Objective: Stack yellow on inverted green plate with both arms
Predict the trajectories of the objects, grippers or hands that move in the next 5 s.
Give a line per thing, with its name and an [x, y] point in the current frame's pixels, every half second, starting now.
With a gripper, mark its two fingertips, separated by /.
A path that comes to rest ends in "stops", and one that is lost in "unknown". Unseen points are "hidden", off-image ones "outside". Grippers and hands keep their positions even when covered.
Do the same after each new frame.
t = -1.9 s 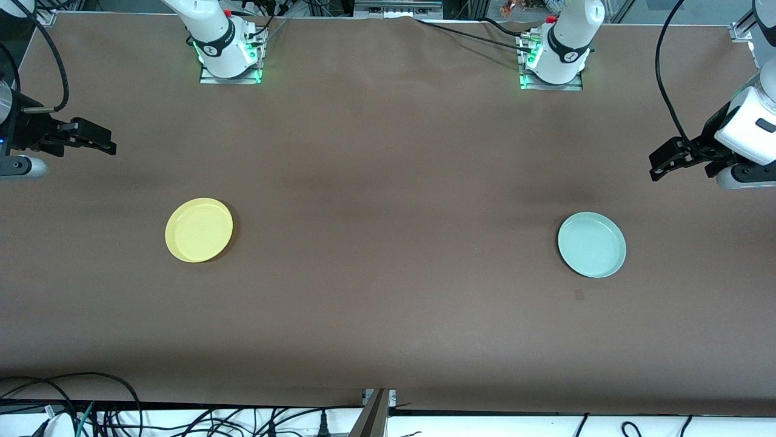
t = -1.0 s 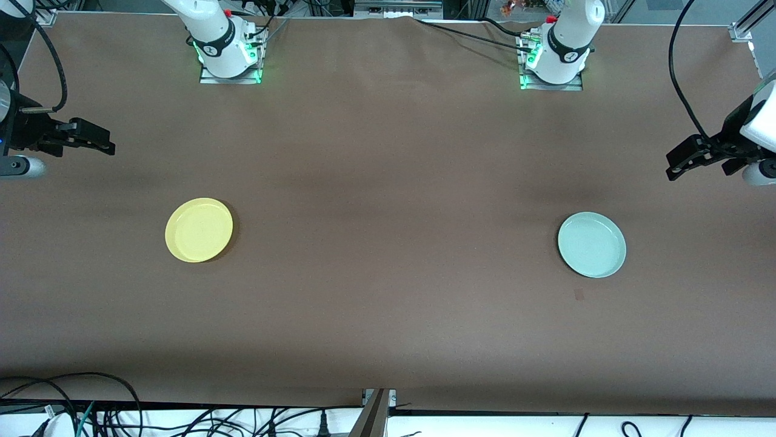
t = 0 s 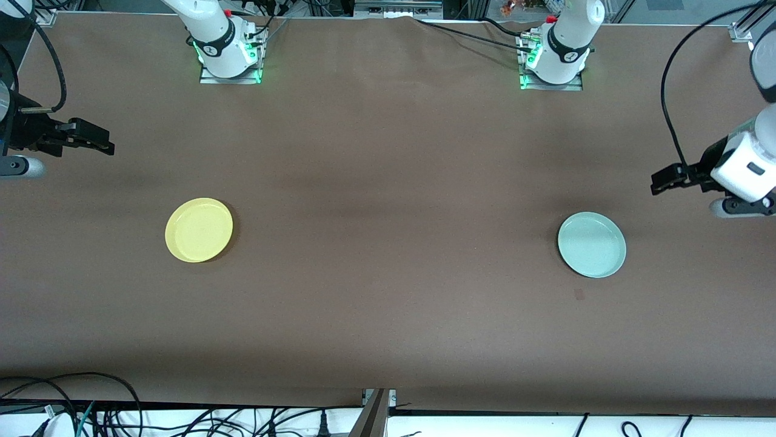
pale green plate: [592, 244] [592, 244] [592, 244] [592, 244] [594, 242] [583, 240] [544, 232] [477, 216] [438, 204] [410, 206] [395, 206]
robot's left gripper: [655, 190]/[701, 187] [638, 217]/[675, 215] [614, 237]/[645, 234] [610, 237]/[638, 235] [620, 236]/[626, 236] [615, 238]/[616, 238] [581, 228]/[582, 228] [505, 203]/[506, 203] [460, 187]/[461, 186] [426, 189]/[427, 188] [407, 190]/[407, 189]

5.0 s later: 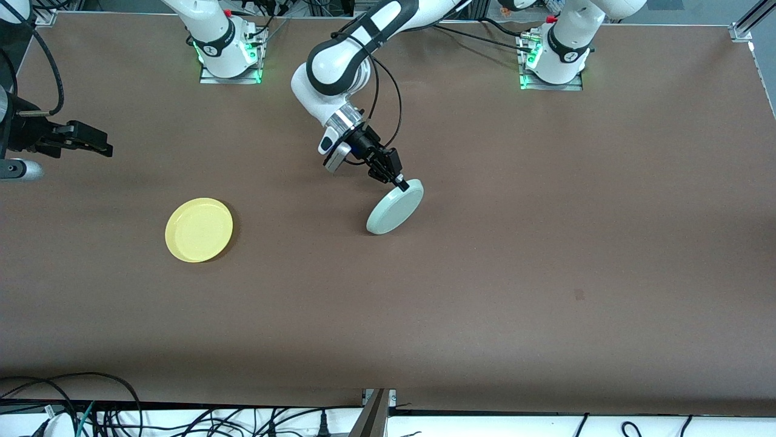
pale green plate: [395, 206] [392, 203] [387, 202] [381, 200] stops
yellow plate: [199, 229] [199, 229] [199, 229] [199, 229] [199, 229] [199, 229] [199, 230] [200, 234] [221, 236] [271, 226] [337, 212]
robot's left gripper: [407, 190]/[408, 189] [401, 186]/[402, 184] [373, 169]/[384, 158] [351, 139]/[366, 130] [383, 179]/[413, 179] [445, 187]/[490, 197] [538, 170]/[590, 175] [631, 147]/[680, 146] [653, 131]/[700, 131] [664, 132]/[711, 130] [677, 134]/[725, 131]
robot's right gripper: [61, 153]/[109, 152] [72, 164]/[118, 164] [90, 191]/[132, 191] [118, 221]/[156, 222] [130, 230]/[165, 231] [138, 231]/[168, 233] [149, 235]/[177, 235] [165, 234]/[171, 234] [185, 237]/[186, 237] [236, 229]/[236, 228] [302, 213]/[303, 213]

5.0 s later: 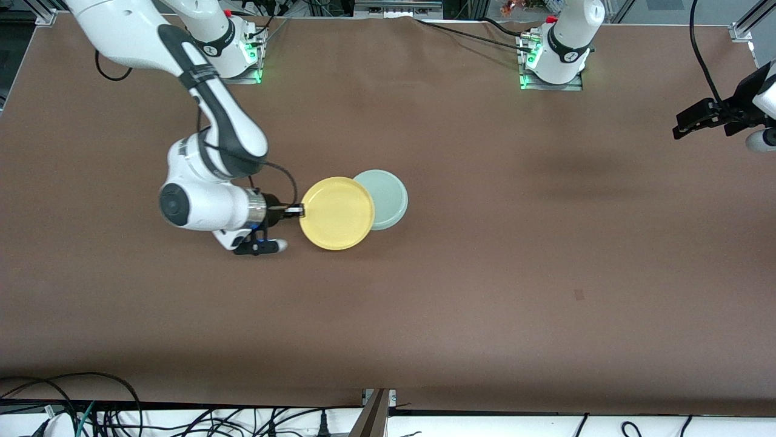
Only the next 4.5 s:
yellow plate: [336, 212] [356, 205] [373, 196] stops
robot's right gripper: [299, 214]/[300, 214] [331, 204]/[332, 204] [340, 197]/[341, 197] [339, 190]/[340, 190] [339, 190]/[339, 190] [340, 191]/[341, 191] [335, 196]/[349, 194] [265, 208]/[298, 204] [179, 216]/[217, 212] [114, 191]/[158, 189]

